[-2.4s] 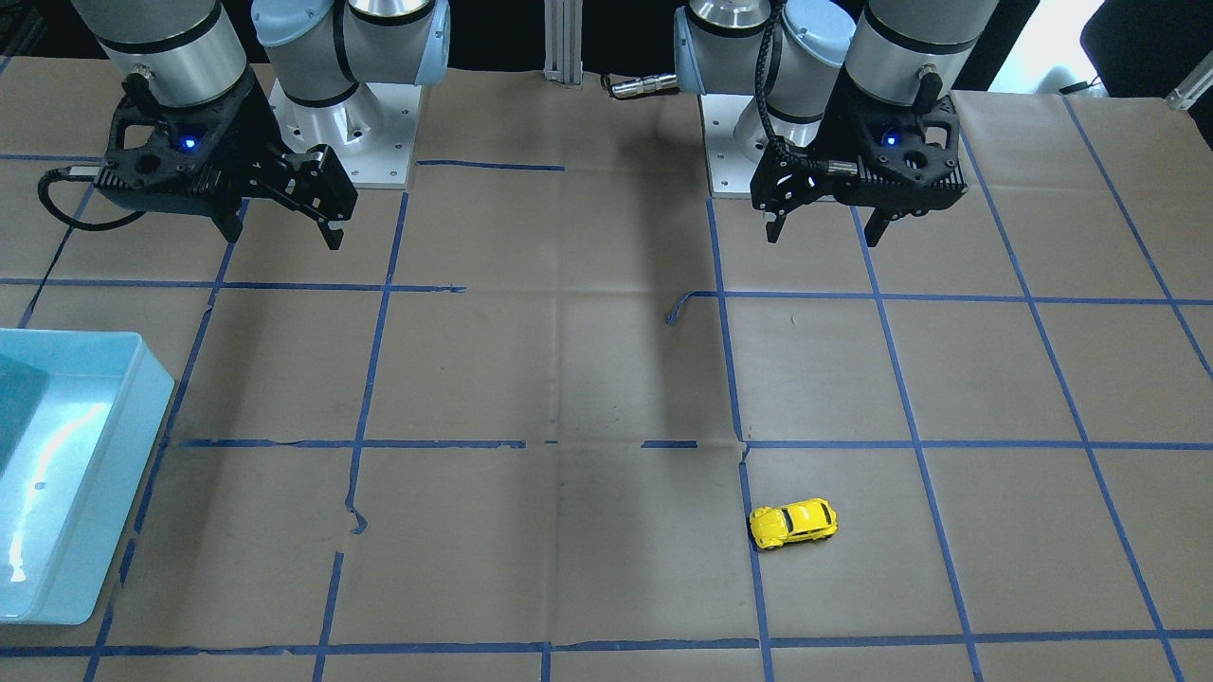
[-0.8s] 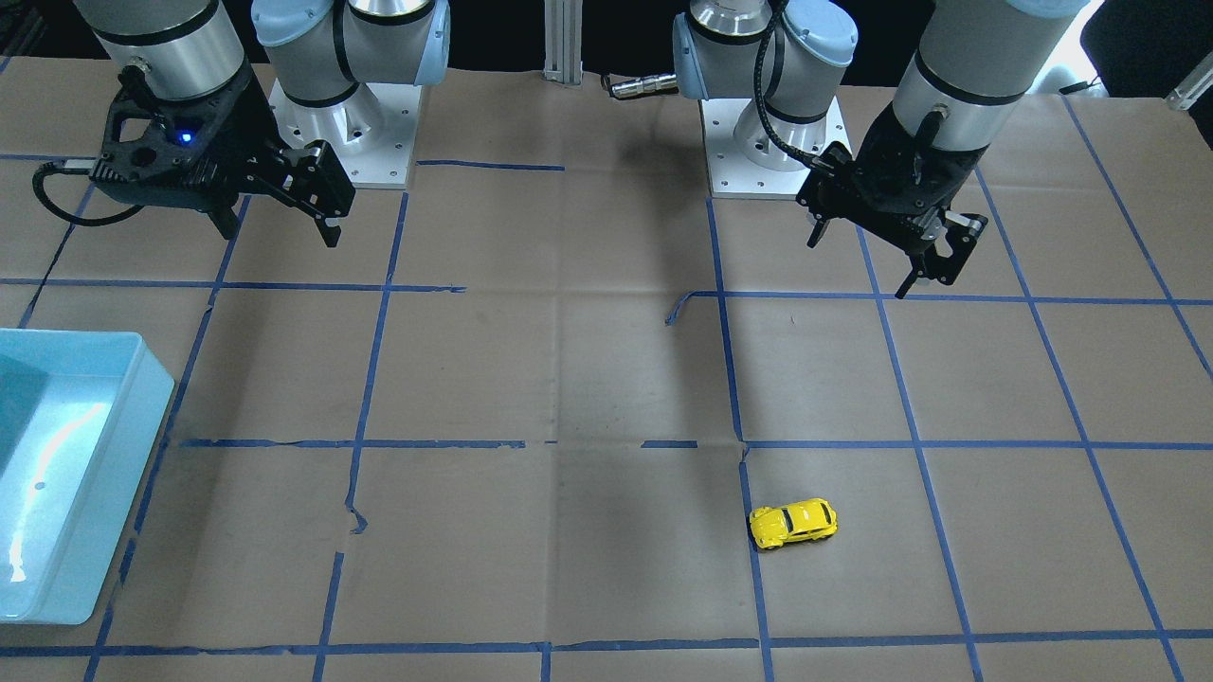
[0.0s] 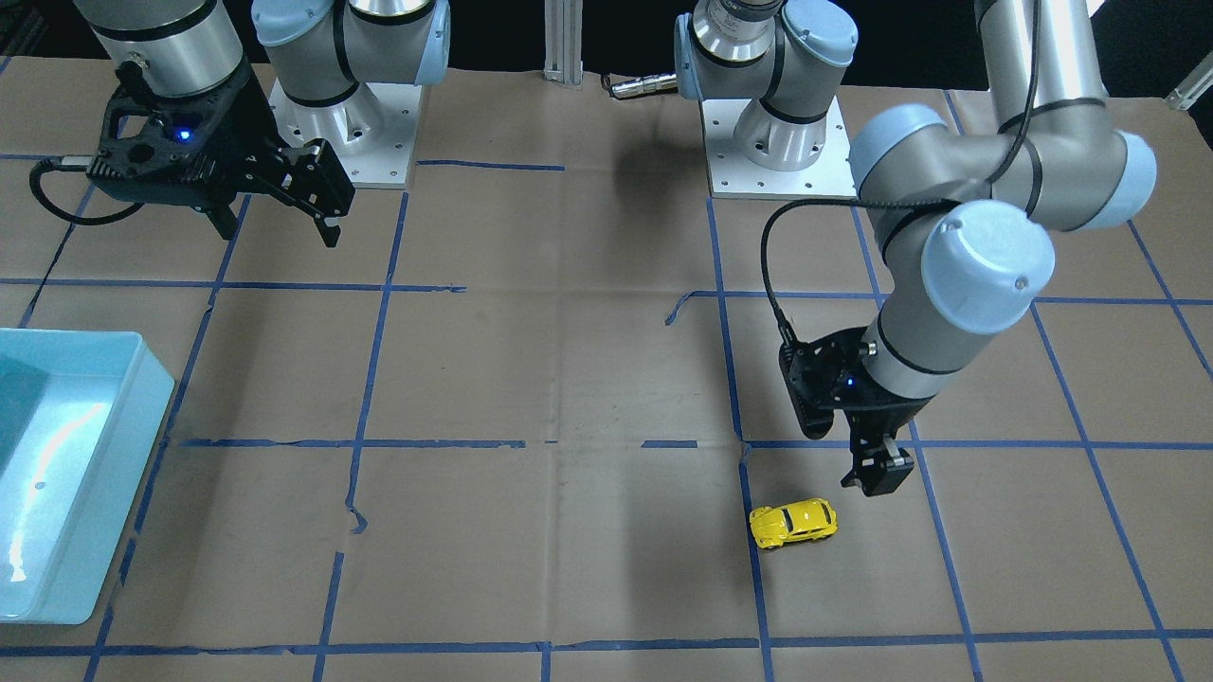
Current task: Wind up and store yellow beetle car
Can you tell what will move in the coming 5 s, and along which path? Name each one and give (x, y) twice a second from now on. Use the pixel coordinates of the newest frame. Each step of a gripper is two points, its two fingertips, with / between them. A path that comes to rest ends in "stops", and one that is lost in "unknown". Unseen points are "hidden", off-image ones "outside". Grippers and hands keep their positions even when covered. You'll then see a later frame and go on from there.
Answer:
robot's left gripper: (848, 479)/(820, 405) (830, 542)/(809, 470) (816, 547)/(798, 478) (808, 540)/(793, 480) (803, 530)/(796, 500) (806, 538)/(801, 507) (801, 538)/(798, 508) (804, 540)/(800, 510) (804, 541)/(800, 511) (810, 542)/(805, 511) (827, 542)/(822, 511)

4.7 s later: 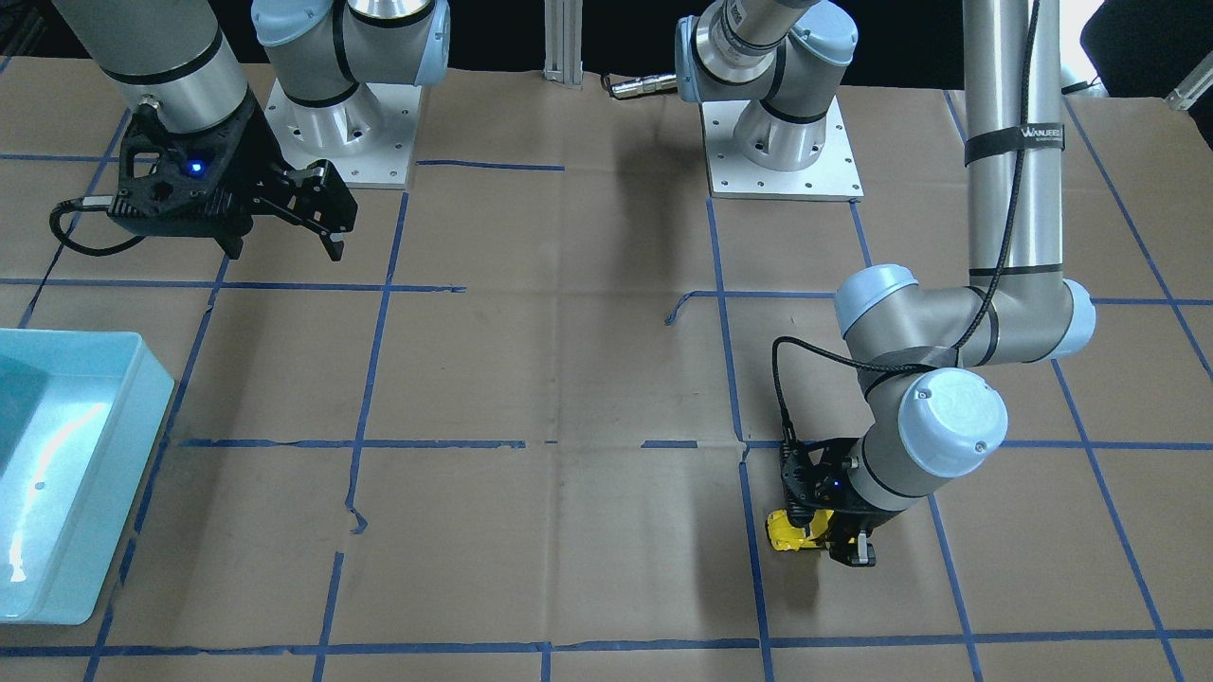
yellow beetle toy car: (809, 527) (815, 527) (820, 527) (830, 527) (826, 528) (790, 531) (681, 540) (545, 549) (508, 552) (497, 553) (489, 553)
robot's left gripper: (821, 542)/(816, 511) (828, 542)/(823, 511) (831, 542)/(826, 511) (848, 542)/(842, 512) (853, 542)/(847, 511) (871, 529)/(843, 458) (906, 390)/(831, 328) (895, 316)/(799, 293) (893, 286)/(797, 272) stops
robot's right gripper: (335, 255)/(242, 253) (335, 255)/(241, 253) (335, 254)/(241, 253) (336, 255)/(243, 254) (338, 254)/(245, 253) (339, 255)/(246, 254) (339, 255)/(246, 254) (339, 251)/(244, 261) (335, 234)/(243, 269) (322, 224)/(245, 280) (318, 238)/(255, 304)

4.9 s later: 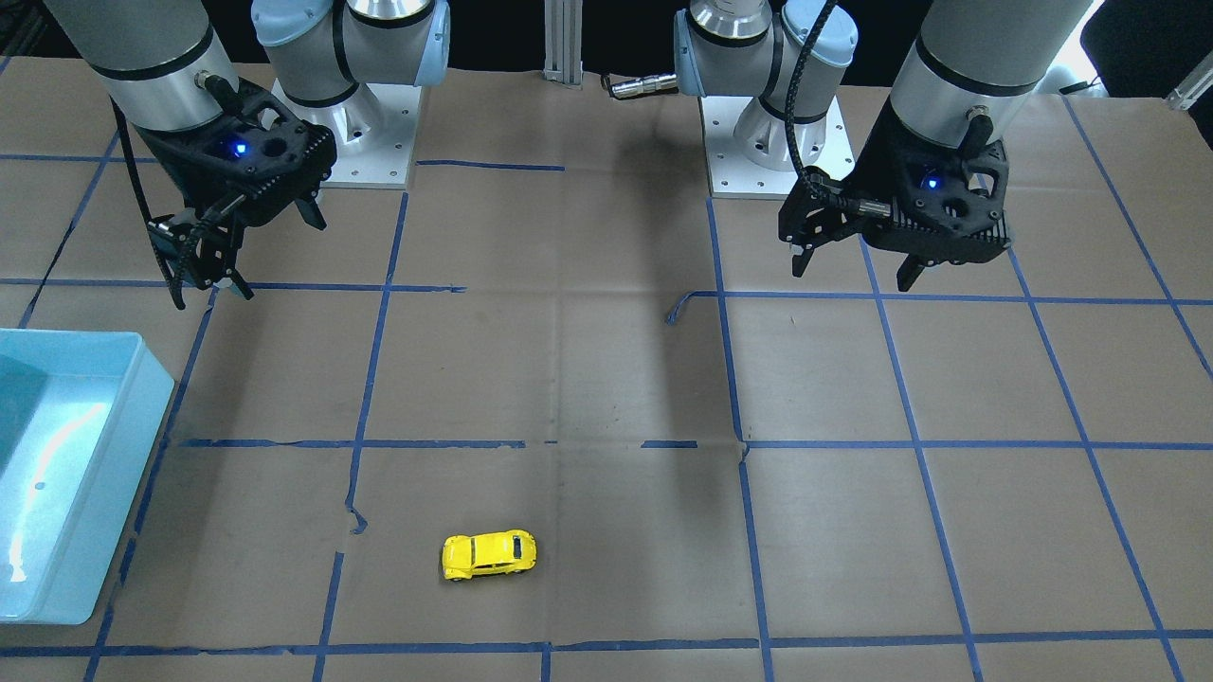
yellow beetle toy car: (489, 553) (489, 553) (489, 553) (489, 553) (489, 553) (489, 553) (489, 553) (472, 558) (423, 573) (375, 587) (268, 543)
robot's right gripper: (316, 230)/(247, 293) (327, 276)/(279, 351) (360, 361)/(329, 440) (422, 440)/(407, 520) (501, 493)/(503, 569) (501, 497)/(499, 572) (494, 507)/(487, 582) (493, 534)/(488, 579) (487, 541)/(481, 579) (395, 548)/(364, 587) (200, 571)/(145, 597)

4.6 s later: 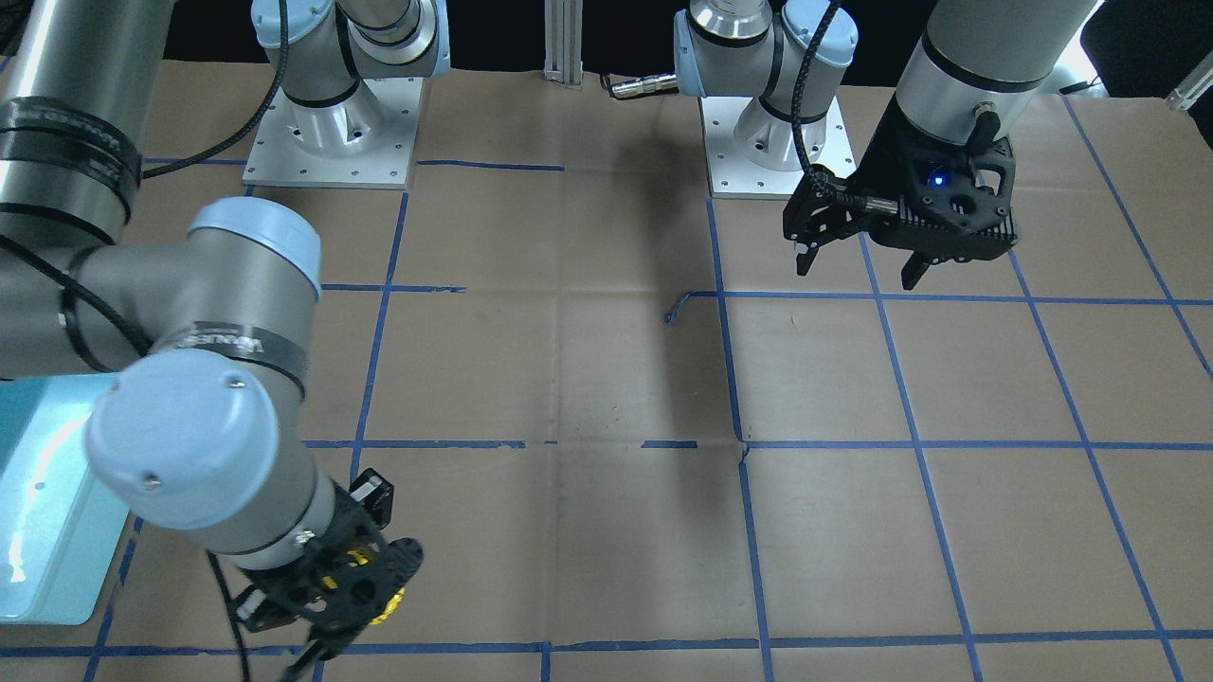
yellow beetle toy car: (368, 589) (251, 536) (134, 482) (17, 429) (17, 439) (23, 453) (31, 462) (41, 465) (51, 468) stops
robot's right gripper: (374, 552)/(339, 590) (172, 565)/(115, 589) (56, 473)/(3, 474) outside outside (23, 457)/outside (35, 468)/(0, 465) (32, 462)/outside (17, 408)/outside (165, 339)/(55, 357) (278, 313)/(176, 311)

